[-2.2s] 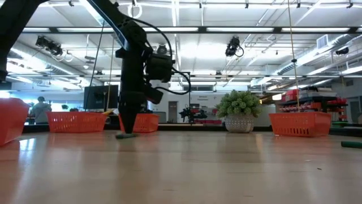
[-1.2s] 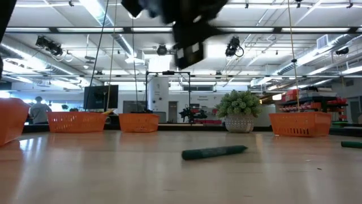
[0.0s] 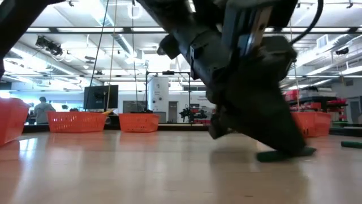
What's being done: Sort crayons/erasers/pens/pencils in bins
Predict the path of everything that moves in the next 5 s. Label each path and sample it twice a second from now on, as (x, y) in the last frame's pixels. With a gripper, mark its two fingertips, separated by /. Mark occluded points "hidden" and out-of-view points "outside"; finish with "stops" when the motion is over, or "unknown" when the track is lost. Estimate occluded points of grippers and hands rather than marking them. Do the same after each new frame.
green crayon: (286, 154) (256, 143) (252, 139) (249, 137) (248, 137) (247, 137) (230, 126) (203, 109) (200, 106) (236, 124) (261, 134)
robot's left gripper: (292, 160)/(298, 154) (261, 117)/(262, 117) (251, 103)/(251, 101) (240, 141)/(239, 141) (237, 143)/(237, 144) (234, 143)/(234, 144) (230, 122)/(230, 122) (197, 111)/(197, 111) (175, 92)/(175, 92) (187, 83)/(188, 82) (169, 83)/(170, 82)
robot's right gripper: outside outside outside outside outside outside outside outside outside outside (293, 18)/(299, 21)

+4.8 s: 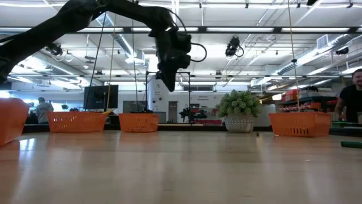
green crayon: (258, 134) (266, 134) (273, 134) stops
robot's left gripper: (173, 91)/(175, 89) (171, 69)/(172, 68) (161, 54)/(162, 53) (165, 40)/(165, 40) (160, 35)/(160, 34) (157, 19)/(158, 18) (152, 13)/(152, 13) (152, 14)/(152, 13) (151, 16)/(151, 15) (148, 19)/(148, 18) (145, 21)/(145, 21)
robot's right gripper: outside/(310, 5) (267, 35)/(273, 38) (249, 76)/(256, 77) (236, 91)/(244, 91) (236, 88)/(245, 88) (238, 113)/(247, 113) (259, 110)/(267, 107) (249, 113)/(257, 111) (263, 121)/(271, 119) (262, 126)/(271, 124) (261, 134)/(273, 132)

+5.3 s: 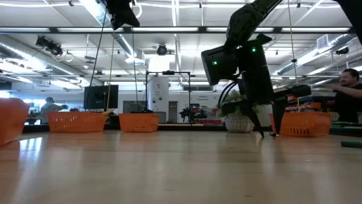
orange plastic basket: (300, 124) (302, 124) (304, 124) (306, 124) stops
robot's left gripper: (139, 26)/(139, 25) (136, 23)/(136, 22) (133, 22)/(134, 21) (132, 21)/(132, 21) (132, 22)/(132, 21) (132, 22)/(132, 21) (135, 20)/(135, 19) (137, 16)/(137, 15) (136, 19)/(136, 18) (133, 21)/(133, 19) (131, 23)/(131, 22)
robot's right gripper: (264, 136)/(278, 134) (279, 133)/(291, 129) (275, 133)/(287, 129) (271, 137)/(282, 133) (271, 137)/(278, 133) (253, 120)/(259, 117) (258, 121)/(264, 119) (258, 120)/(264, 119) (261, 123)/(266, 122) (270, 125)/(275, 123) (277, 133)/(281, 130)

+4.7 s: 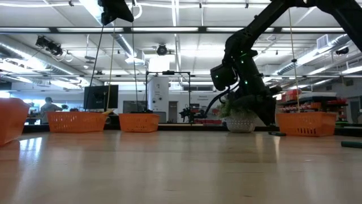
green crayon: (277, 134) (282, 134) (282, 134) (280, 134) (273, 134) (264, 126) (219, 99) (163, 81) (143, 93) (143, 104) (143, 111)
potted plant: (240, 111) (245, 112) (245, 112) (244, 112) (247, 112) stops
robot's left gripper: (133, 21)/(133, 19) (130, 24)/(130, 23) (129, 24)/(130, 23) (128, 25)/(128, 24) (124, 27)/(124, 26) (123, 27)/(124, 26) (125, 27)/(126, 25) (124, 31)/(125, 30) stops
robot's right gripper: (270, 125)/(274, 123) (275, 136)/(279, 134) (273, 137)/(277, 135) (271, 137)/(273, 136) (263, 139)/(266, 138) (261, 134)/(262, 134) (216, 95)/(217, 96) (165, 76)/(165, 78) (145, 87)/(146, 88) (144, 104)/(145, 105) (145, 106)/(146, 107)

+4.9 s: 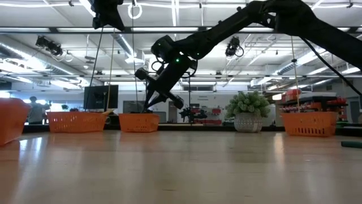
robot's left gripper: (123, 30)/(124, 29) (122, 31)/(123, 29) (117, 33)/(117, 32) (118, 32)/(118, 31) (118, 32)/(118, 31) (123, 25)/(124, 25) (130, 19)/(129, 18) stops
robot's right gripper: (145, 106)/(146, 107) (145, 107)/(149, 110) (141, 78)/(148, 84) (211, 70)/(219, 73) (292, 85)/(302, 89) outside outside outside outside outside outside

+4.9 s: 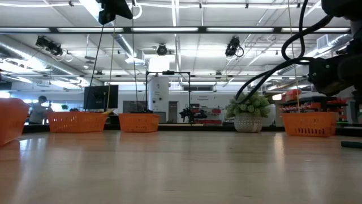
green crayon: (353, 144) (355, 144) (342, 131) (259, 73) (200, 50) (172, 53) (140, 71) (143, 89) (146, 107) hidden hidden
robot's left gripper: (132, 18)/(132, 17) (135, 16)/(136, 15) (136, 15)/(136, 14) (139, 13)/(140, 11) (138, 11)/(139, 10) (136, 3)/(136, 2) outside outside outside stops
robot's right gripper: outside outside outside (267, 78)/(270, 80) (202, 52)/(205, 54) (174, 52)/(176, 54) (139, 68)/(140, 70) (136, 96)/(138, 98) (145, 103)/(147, 105) (147, 105)/(151, 108) (136, 86)/(140, 89)

